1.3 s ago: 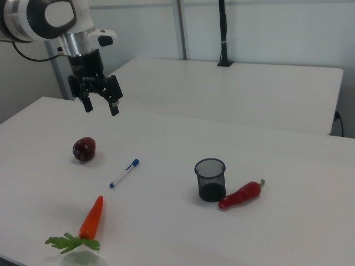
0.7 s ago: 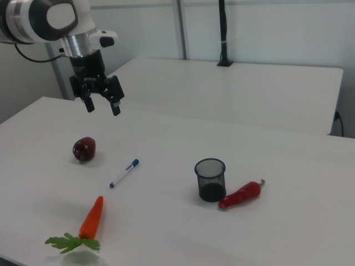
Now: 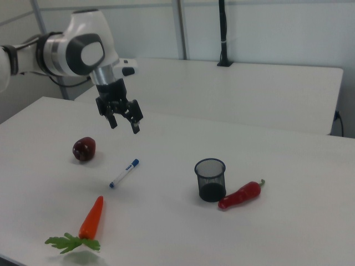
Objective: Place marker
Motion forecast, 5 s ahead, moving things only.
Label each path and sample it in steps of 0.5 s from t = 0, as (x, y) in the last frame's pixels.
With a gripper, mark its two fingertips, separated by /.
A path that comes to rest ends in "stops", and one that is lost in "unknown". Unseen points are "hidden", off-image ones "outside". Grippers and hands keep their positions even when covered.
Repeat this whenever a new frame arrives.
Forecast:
blue and white marker: (124, 173) (124, 173) (124, 173) (123, 173) (122, 173) (121, 163) (117, 140) (134, 125) (183, 128) (209, 143) (220, 154)
gripper: (137, 132)/(117, 128) (138, 155)/(120, 149) (142, 169)/(126, 163) (140, 171)/(131, 167) (134, 169)/(130, 168) (134, 164)/(131, 163) (125, 137)/(122, 136) (142, 123)/(138, 122) (199, 115)/(196, 114) (234, 127)/(230, 126) (232, 147)/(228, 146)

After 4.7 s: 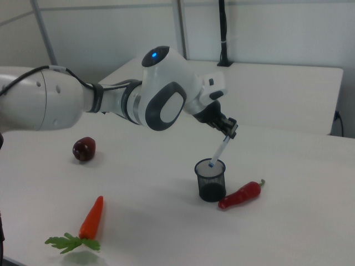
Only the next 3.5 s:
blue and white marker: (221, 150) (219, 158) (215, 166) (211, 174) stops
gripper: (235, 136)/(231, 135) (230, 151)/(226, 150) (233, 153)/(223, 149) (231, 144)/(210, 136) (194, 123)/(174, 117) (150, 119)/(130, 115) (124, 109)/(100, 105) (118, 109)/(94, 105)

